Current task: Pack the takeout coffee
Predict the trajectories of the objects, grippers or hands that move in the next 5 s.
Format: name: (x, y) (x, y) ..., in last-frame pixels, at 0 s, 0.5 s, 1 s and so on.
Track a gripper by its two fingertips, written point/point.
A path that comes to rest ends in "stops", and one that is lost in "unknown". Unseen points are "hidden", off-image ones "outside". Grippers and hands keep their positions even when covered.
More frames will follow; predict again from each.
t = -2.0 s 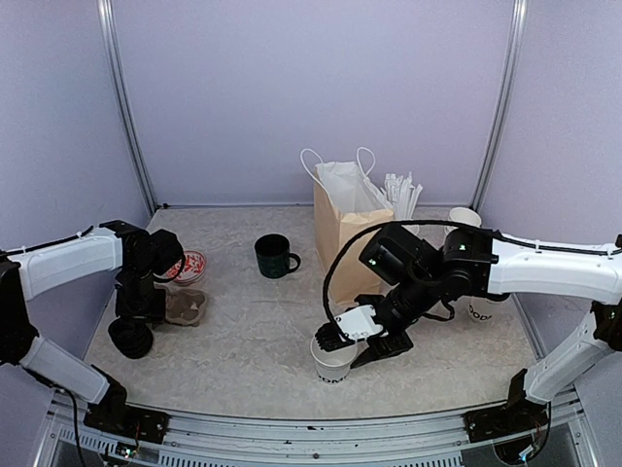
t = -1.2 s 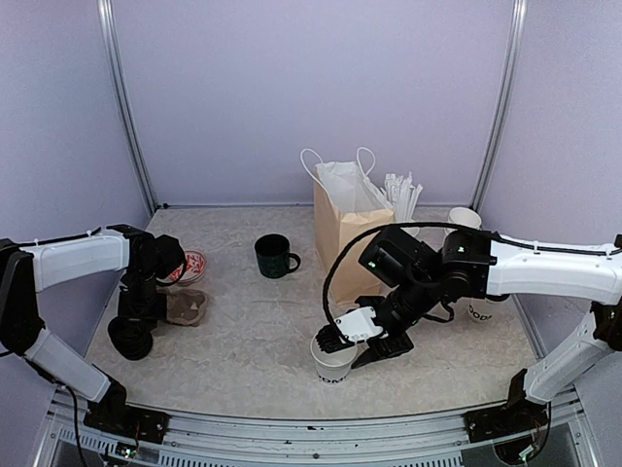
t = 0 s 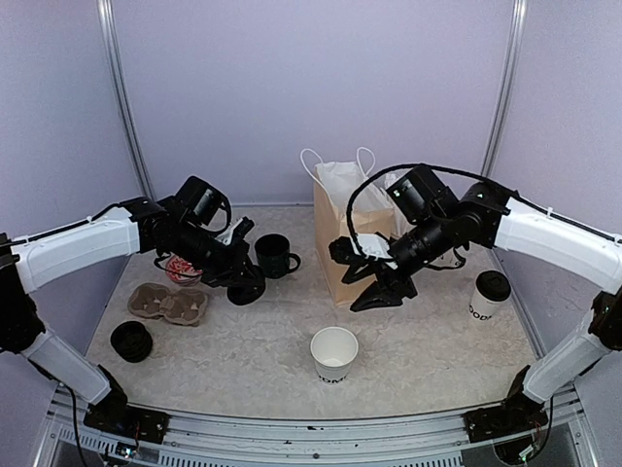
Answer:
black plastic lid: (246, 287) (282, 240) (304, 234) (324, 307) (310, 304) (308, 304) (308, 304) (306, 304) (293, 296) (298, 277) (331, 323)
robot's left gripper: (260, 283)/(261, 283) (281, 240)/(281, 240) (275, 215)/(275, 215) (279, 213)/(279, 213) (266, 230)/(281, 231) (285, 277)/(310, 289) (291, 290)/(320, 306) (296, 296)/(319, 309) (280, 298)/(302, 312) (288, 263)/(312, 279) (320, 313)/(339, 336)
robot's right gripper: (353, 309)/(346, 282) (326, 241)/(324, 214) (312, 224)/(305, 203) (299, 221)/(295, 200) (333, 210)/(339, 177) (387, 214)/(396, 179) (390, 219)/(397, 183) (390, 220)/(397, 184) (390, 222)/(396, 187) (395, 249)/(399, 215) (403, 295)/(401, 262)

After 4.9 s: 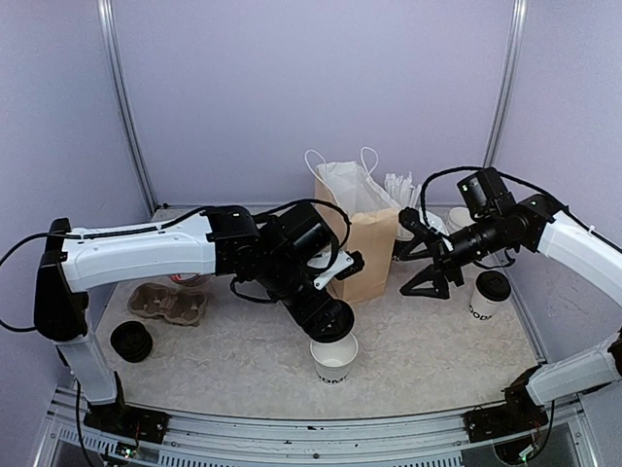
black plastic lid: (330, 321) (334, 335) (334, 341) (335, 346) (342, 347) stops
robot's left gripper: (320, 307)/(339, 330) (326, 320)/(344, 344) (324, 329)/(341, 354) (328, 332)/(345, 358) (335, 333)/(352, 359) (335, 333)/(353, 359) (336, 334)/(354, 359) (336, 333)/(354, 359) (328, 310)/(353, 340) (296, 331)/(317, 343) (322, 328)/(340, 336)
robot's right gripper: (402, 291)/(402, 257) (400, 304)/(397, 273) (398, 305)/(395, 275) (390, 309)/(390, 287) (379, 321)/(379, 315) (368, 338)/(369, 334) (365, 342)/(365, 340) (363, 339)/(364, 338) (365, 333)/(365, 327) (366, 340)/(364, 330) (362, 351)/(362, 333)

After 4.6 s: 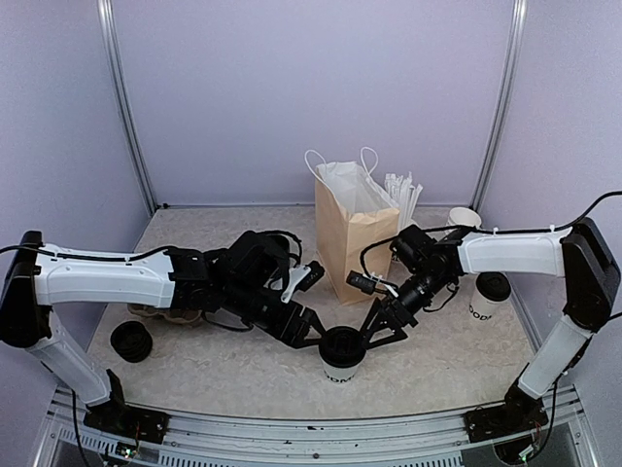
black plastic lid: (342, 346) (341, 346) (341, 345) (340, 344) (340, 343) (340, 343) (340, 343) (340, 344) (341, 344) (371, 323) (424, 286)
white paper coffee cup: (340, 356) (340, 355) (340, 355) (339, 354) (339, 354) (339, 354) (339, 354) (339, 354) (340, 355) (369, 335) (420, 300)
robot's left gripper: (306, 329)/(326, 339) (320, 337)/(336, 345) (327, 335)/(338, 340) (326, 321)/(346, 334) (274, 229)/(309, 249) (213, 185)/(249, 189) (219, 192)/(254, 196) (219, 193)/(254, 198) (217, 194)/(252, 198) (216, 195)/(251, 199) (210, 193)/(244, 193)
robot's right gripper: (364, 346)/(363, 334) (360, 351)/(360, 333) (360, 353)/(362, 337) (364, 345)/(364, 320) (372, 319)/(359, 279) (357, 352)/(336, 312) (347, 355)/(329, 317) (346, 358)/(330, 326) (348, 360)/(333, 326) (361, 354)/(350, 324) (428, 292)/(431, 267)

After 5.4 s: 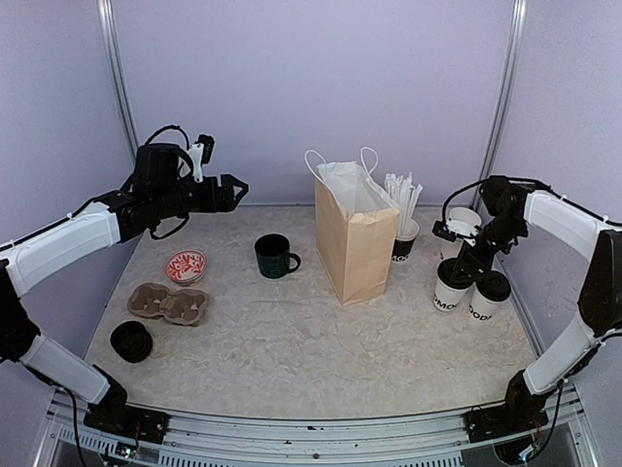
brown paper bag with white handles: (355, 233) (355, 233) (355, 233) (355, 233) (355, 233) (357, 232) (365, 241) (373, 254) (371, 266) stops
cardboard cup carrier: (167, 304) (167, 304) (167, 304) (167, 304) (167, 304) (167, 304) (167, 304) (167, 304) (168, 304) (176, 304) (209, 303)
robot's left gripper: (218, 189)/(247, 189) (221, 187)/(254, 190) (204, 223)/(237, 226) (209, 235)/(242, 237) (198, 242)/(232, 245) (186, 249)/(220, 252) (149, 275)/(178, 269) (147, 302)/(168, 299) (161, 298)/(173, 299) (209, 308)/(212, 308) (228, 290)/(241, 295)
robot's right gripper: (453, 280)/(460, 260) (450, 273)/(462, 250) (415, 194)/(430, 169) (367, 189)/(386, 173) (371, 182)/(383, 174) (375, 187)/(377, 186) (379, 185)/(379, 185) (389, 206)/(389, 206) (388, 216)/(388, 216) stops

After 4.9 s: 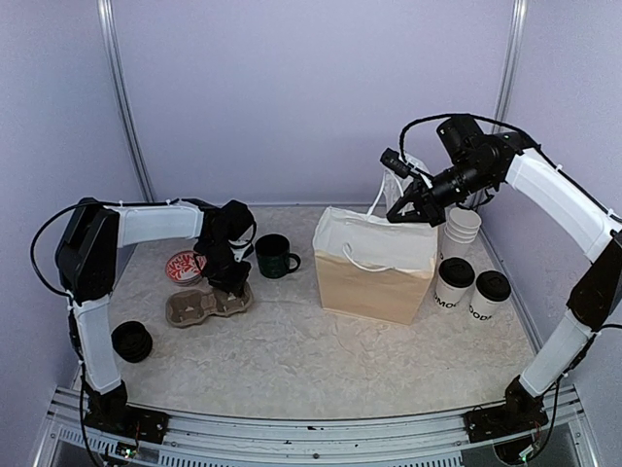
brown paper bag with white handles: (374, 266) (373, 267) (373, 268) (373, 269) (373, 268) (373, 268) (374, 268) (372, 272) (364, 285) (361, 306) (354, 300)
cardboard cup carrier: (209, 303) (209, 303) (209, 303) (210, 304) (221, 304) (228, 303) (229, 303) (242, 247) (282, 179) (352, 178) (379, 229)
robot's left gripper: (231, 292)/(241, 295) (216, 282)/(230, 293) (203, 289)/(215, 303) (208, 299)/(218, 310) (222, 298)/(230, 305) (220, 297)/(232, 306) (226, 302)/(233, 309) (238, 260)/(246, 267) (265, 174)/(273, 182) (349, 173)/(356, 186) (368, 232)/(372, 245)
robot's right gripper: (389, 219)/(389, 219) (389, 222)/(390, 221) (390, 225)/(390, 225) (389, 227)/(389, 227) (388, 229)/(388, 229) (388, 230)/(388, 229) (388, 230)/(388, 230) (388, 234)/(388, 233) (376, 246)/(376, 246) (368, 248)/(368, 248) (364, 254)/(364, 254)

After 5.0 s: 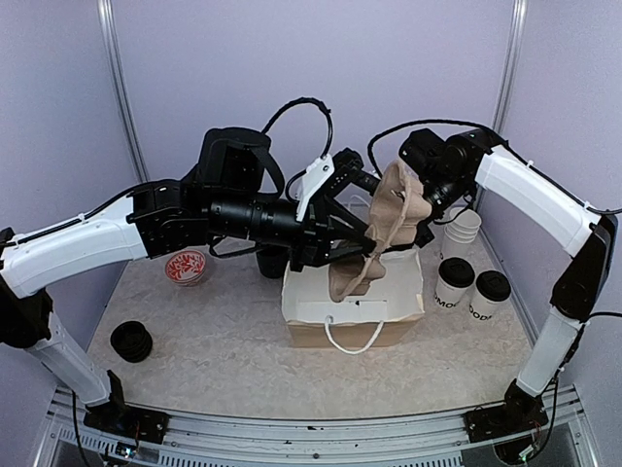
brown paper bag with white handles: (353, 299) (350, 299) (350, 291) (348, 289) (341, 292) (326, 299) (307, 304) (297, 305) (293, 307) stops
cardboard cup carrier: (380, 233) (360, 261) (350, 262) (350, 261) (343, 268) (327, 277) (308, 287) (298, 293) hidden hidden hidden
robot's left gripper: (368, 233)/(372, 246) (353, 261)/(358, 274) (341, 259)/(346, 272) (345, 259)/(349, 272) (336, 264)/(341, 277) (325, 277)/(330, 289) (302, 288)/(309, 300) (291, 285)/(297, 296) (287, 303)/(294, 313) (291, 310)/(298, 321) (288, 312)/(297, 326)
robot's right gripper: (364, 254)/(364, 254) (359, 253)/(359, 253) (363, 231)/(362, 228) (387, 202)/(383, 195) (382, 213)/(385, 207) (363, 258)/(366, 251) (361, 285)/(363, 279) (364, 297)/(365, 291) stops

